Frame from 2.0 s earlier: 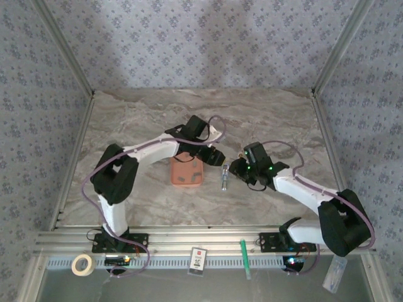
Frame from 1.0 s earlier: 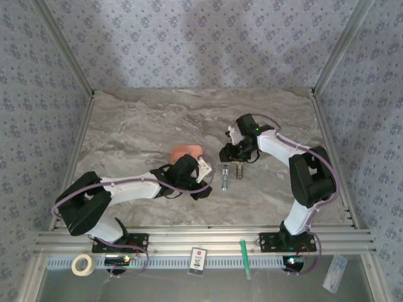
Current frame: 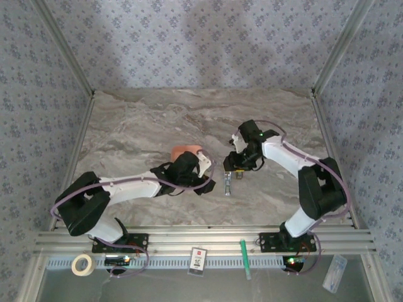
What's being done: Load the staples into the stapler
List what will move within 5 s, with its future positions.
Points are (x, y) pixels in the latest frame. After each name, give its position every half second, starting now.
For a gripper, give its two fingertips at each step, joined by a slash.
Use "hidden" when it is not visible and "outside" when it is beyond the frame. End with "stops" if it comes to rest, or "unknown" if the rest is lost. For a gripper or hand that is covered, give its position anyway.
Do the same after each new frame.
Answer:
blue mini stapler: (227, 182) (227, 182) (227, 182) (228, 183) (229, 185) (230, 187) (231, 189) stops
robot's left gripper: (210, 180)/(214, 184) (220, 158)/(229, 163) (230, 163)/(238, 167) (232, 169)/(237, 173) (234, 172)/(238, 175) (233, 176)/(236, 178) (228, 178)/(232, 180) (226, 176)/(231, 180) (225, 177)/(230, 180) (226, 178)/(230, 181) (229, 181)/(233, 183)
robot's right gripper: (226, 170)/(234, 170) (231, 183)/(238, 186) (230, 192)/(235, 197) (228, 190)/(233, 195) (229, 191)/(233, 194) (231, 190)/(234, 192) (234, 189)/(240, 192) (236, 195)/(243, 199) (240, 194)/(244, 198) (240, 194)/(242, 196) (240, 193)/(241, 195)

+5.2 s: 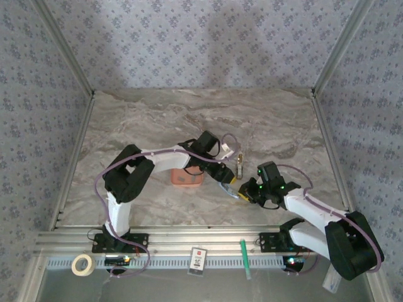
blue mini stapler: (229, 190) (229, 190) (229, 190) (229, 191) (229, 191) (230, 191) (230, 191) (230, 191) (230, 193) (227, 202) (227, 202)
robot's left gripper: (231, 179)/(235, 182) (224, 170)/(231, 172) (219, 175)/(225, 176) (218, 182)/(223, 183) (221, 185)/(226, 185) (230, 183)/(235, 184) (229, 182)/(234, 183) (226, 180)/(232, 181) (225, 180)/(231, 180) (224, 179)/(230, 179) (212, 178)/(219, 179)
robot's right gripper: (239, 192)/(241, 194) (239, 192)/(241, 194) (238, 192)/(240, 194) (238, 192)/(240, 194) (238, 192)/(240, 194) (236, 191)/(238, 192) (239, 192)/(243, 195) (238, 185)/(246, 192) (237, 189)/(243, 194) (238, 189)/(245, 194) (226, 192)/(235, 192)

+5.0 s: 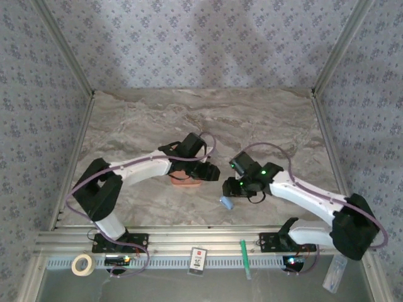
blue mini stapler: (227, 202) (227, 203) (227, 203) (227, 203) (227, 203) (227, 190) (224, 171) (222, 167) stops
robot's left gripper: (212, 178)/(219, 178) (190, 169)/(197, 168) (186, 169)/(192, 168) (185, 169)/(192, 168) (185, 168)/(192, 167) (182, 165)/(189, 164) (178, 163)/(186, 162) (177, 165)/(184, 163) (176, 163)/(184, 161) (199, 144)/(208, 145) (237, 144)/(247, 148)
robot's right gripper: (226, 192)/(235, 193) (222, 200)/(230, 196) (223, 200)/(229, 197) (224, 200)/(227, 198) (224, 200)/(227, 199) (223, 184)/(227, 183) (221, 162)/(224, 162) (216, 161)/(226, 160) (221, 148)/(233, 148) (244, 163)/(254, 167) (247, 176)/(252, 182)

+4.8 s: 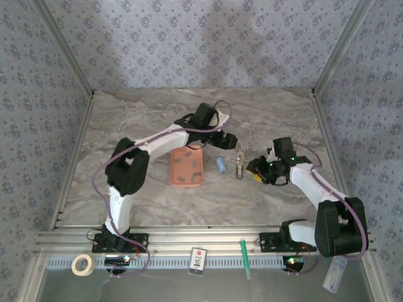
beige mini stapler: (239, 165) (239, 166) (239, 167) (239, 168) (239, 169) (238, 170) (239, 174) (239, 177) stops
robot's left gripper: (226, 142)/(236, 145) (241, 146)/(250, 150) (245, 153)/(250, 157) (241, 163)/(246, 166) (241, 161)/(246, 164) (240, 163)/(245, 166) (242, 166)/(246, 169) (240, 166)/(245, 170) (230, 155)/(237, 158) (226, 154)/(234, 156) (219, 147)/(229, 151)
robot's right gripper: (247, 170)/(253, 176) (246, 176)/(251, 182) (247, 176)/(252, 182) (246, 177)/(251, 184) (242, 177)/(247, 183) (241, 178)/(244, 181) (241, 178)/(244, 182) (244, 177)/(251, 183) (241, 172)/(249, 178) (241, 179)/(245, 182) (243, 174)/(252, 179)

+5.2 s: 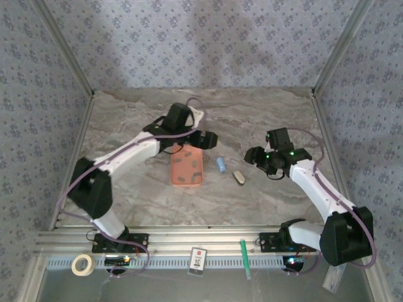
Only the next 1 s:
robot's left gripper: (201, 137)/(216, 140) (122, 143)/(146, 142) (111, 152)/(133, 149)
robot's right gripper: (247, 159)/(258, 165) (265, 149)/(286, 154) (265, 144)/(287, 144)

